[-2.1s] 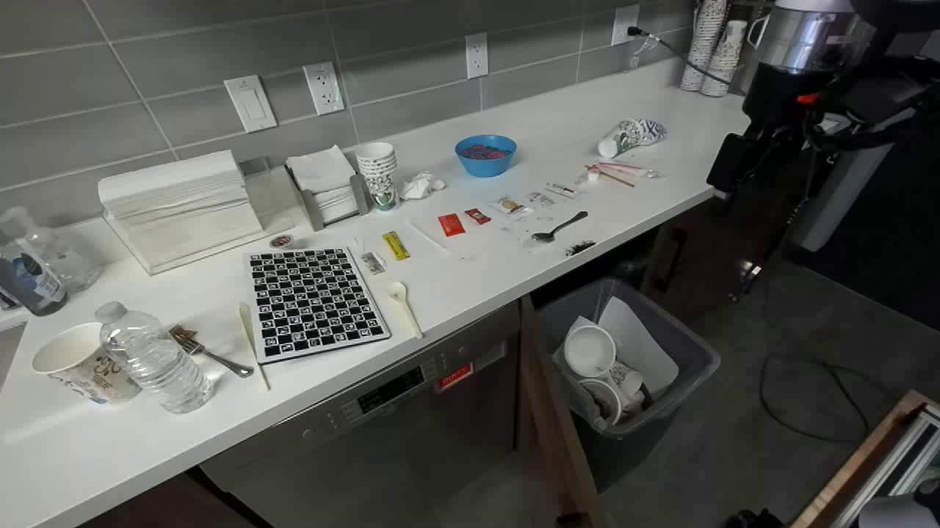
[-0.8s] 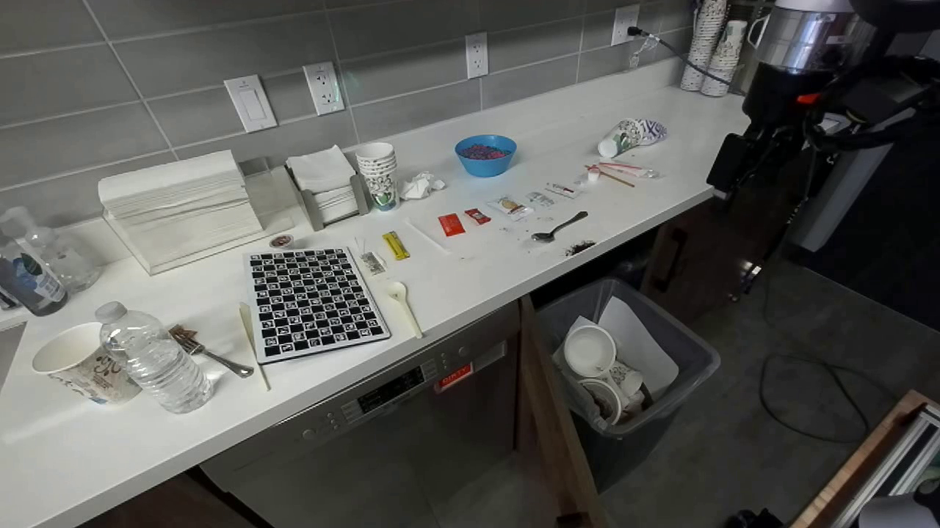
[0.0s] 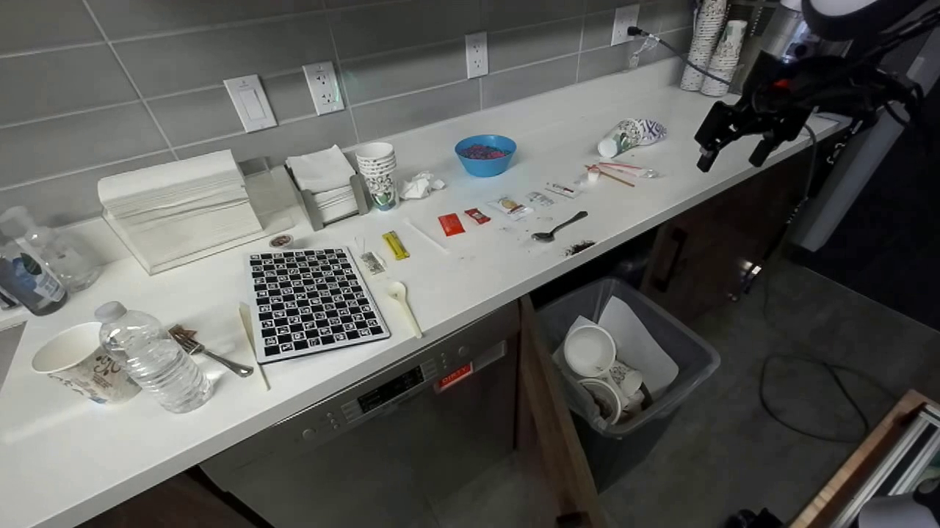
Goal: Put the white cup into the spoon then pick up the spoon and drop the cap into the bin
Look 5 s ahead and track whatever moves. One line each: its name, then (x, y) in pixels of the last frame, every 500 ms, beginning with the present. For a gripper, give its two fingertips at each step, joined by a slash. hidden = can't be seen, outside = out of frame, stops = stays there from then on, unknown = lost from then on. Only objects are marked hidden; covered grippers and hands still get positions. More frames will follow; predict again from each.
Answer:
gripper: (753, 164)/(706, 170) (712, 144)/(670, 151) (678, 136)/(641, 145) (676, 135)/(638, 144) (651, 128)/(621, 139) (622, 138)/(598, 149) (612, 153)/(591, 162) (615, 163)/(590, 170) (614, 165)/(587, 171) stops

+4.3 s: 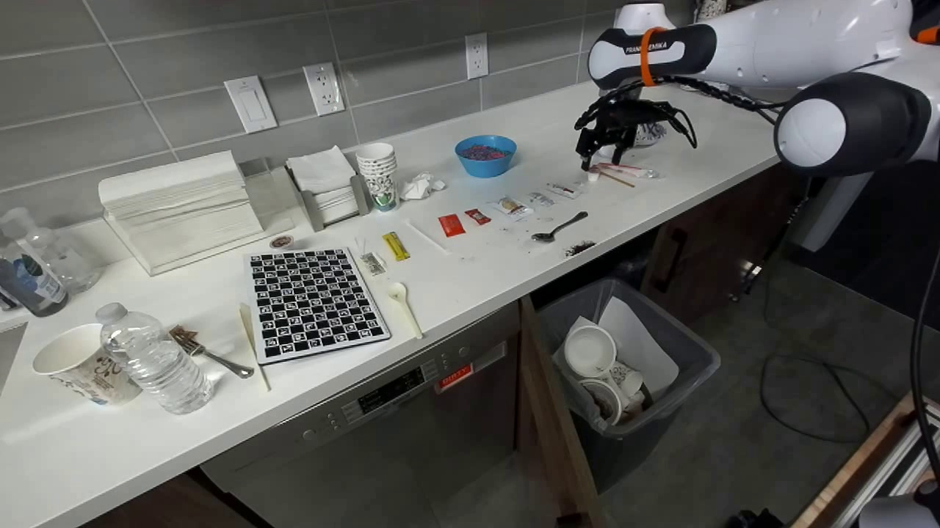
small white creamer cup: (592, 176) (592, 176) (592, 176) (592, 176) (594, 176) (596, 174) (595, 172) (590, 164) (566, 153) (546, 161) (532, 175)
gripper: (614, 164)/(586, 170) (604, 167)/(574, 172) (617, 164)/(585, 171) (615, 164)/(584, 170) (608, 167)/(588, 171) (604, 168)/(589, 172) (601, 170)/(591, 172) (597, 161)/(587, 164) (569, 148)/(560, 152) (541, 160)/(535, 166) (542, 163)/(536, 169)

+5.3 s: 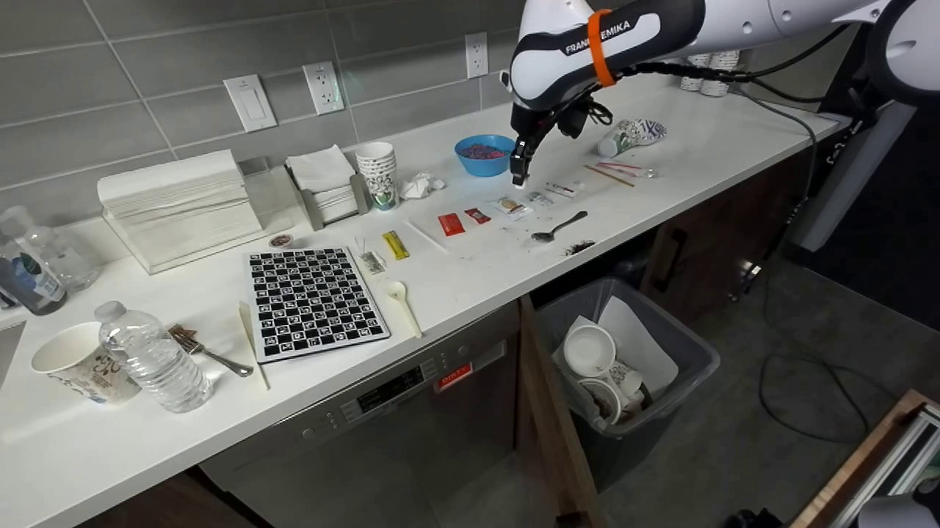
small white creamer cup: (520, 183) (524, 209) (531, 227) (540, 224) (542, 225) (544, 229) (546, 232) (548, 235) stops
gripper: (522, 176)/(518, 184) (518, 210)/(513, 217) (534, 224)/(526, 229) (545, 217)/(535, 222) (546, 220)/(537, 225) (544, 226)/(534, 230) (548, 230)/(538, 233) (552, 232)/(542, 235) (554, 236)/(543, 239) (562, 237)/(542, 242) (575, 226)/(541, 234)

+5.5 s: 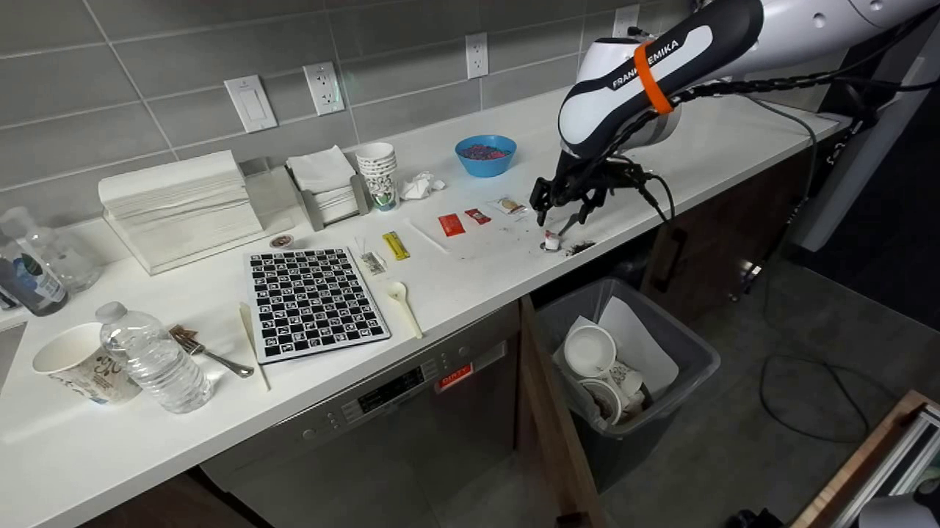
gripper: (579, 221)/(542, 224) (586, 225)/(548, 225) (601, 224)/(561, 218) (594, 217)/(555, 210) (581, 228)/(545, 220) (573, 234)/(543, 227) (569, 234)/(546, 228) (566, 234)/(548, 229) (563, 233)/(550, 230) stops

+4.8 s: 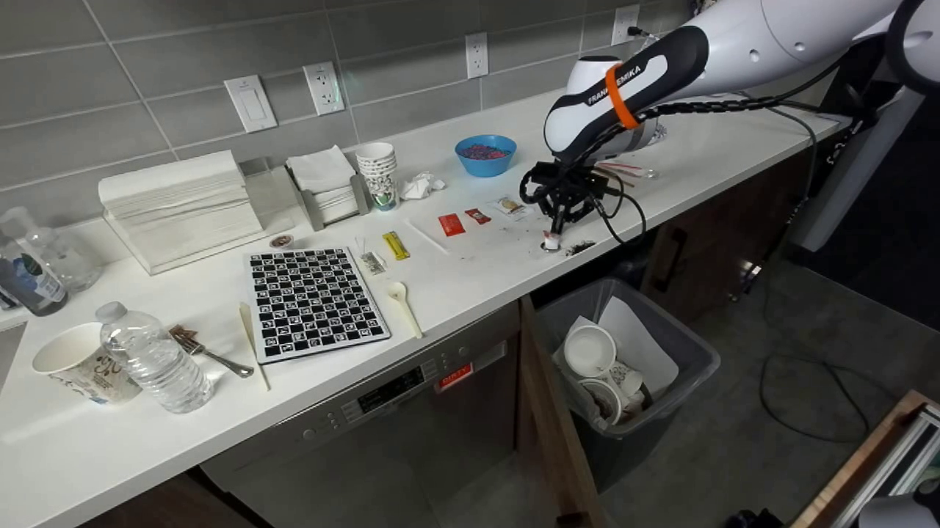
small white creamer cup: (551, 241) (549, 241) (550, 240) (556, 235) (561, 230) (567, 229) (577, 247) (588, 254) (608, 260) (630, 266) (657, 266)
metal spoon: (558, 233) (557, 233) (557, 232) (562, 227) (567, 221) (573, 220) (583, 237) (595, 245) (615, 251) (636, 256) (660, 254)
gripper: (559, 232)/(553, 231) (558, 232)/(554, 231) (559, 232)/(555, 231) (563, 228)/(559, 227) (569, 218)/(565, 217) (575, 221)/(571, 219) (586, 234)/(581, 233) (599, 237)/(595, 236) (602, 237)/(597, 235) (638, 244)/(633, 243) (676, 239)/(671, 238)

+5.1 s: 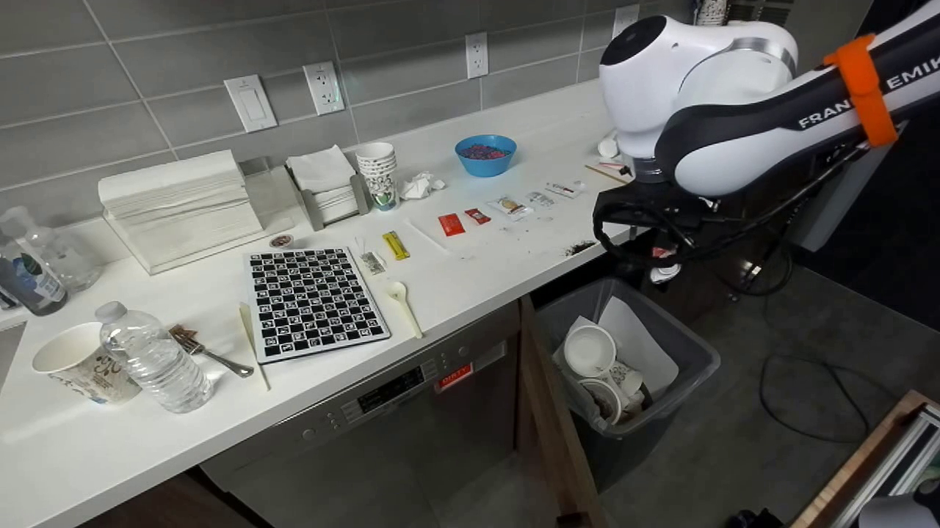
small white creamer cup: (664, 265) (679, 257) (691, 246) (702, 234) (714, 223) (652, 330) (599, 422) stops
metal spoon: (667, 254) (681, 247) (694, 235) (708, 222) (721, 210) (728, 198) (733, 188) (718, 189) (681, 192) (637, 188) (602, 180)
gripper: (683, 237)/(677, 236) (704, 228)/(698, 226) (723, 216)/(717, 215) (740, 202)/(734, 201) (745, 190)/(740, 190) (748, 176)/(742, 177) (745, 161)/(739, 162) (739, 159)/(734, 160) (696, 170)/(692, 169) (648, 171)/(644, 169) (605, 177)/(601, 174)

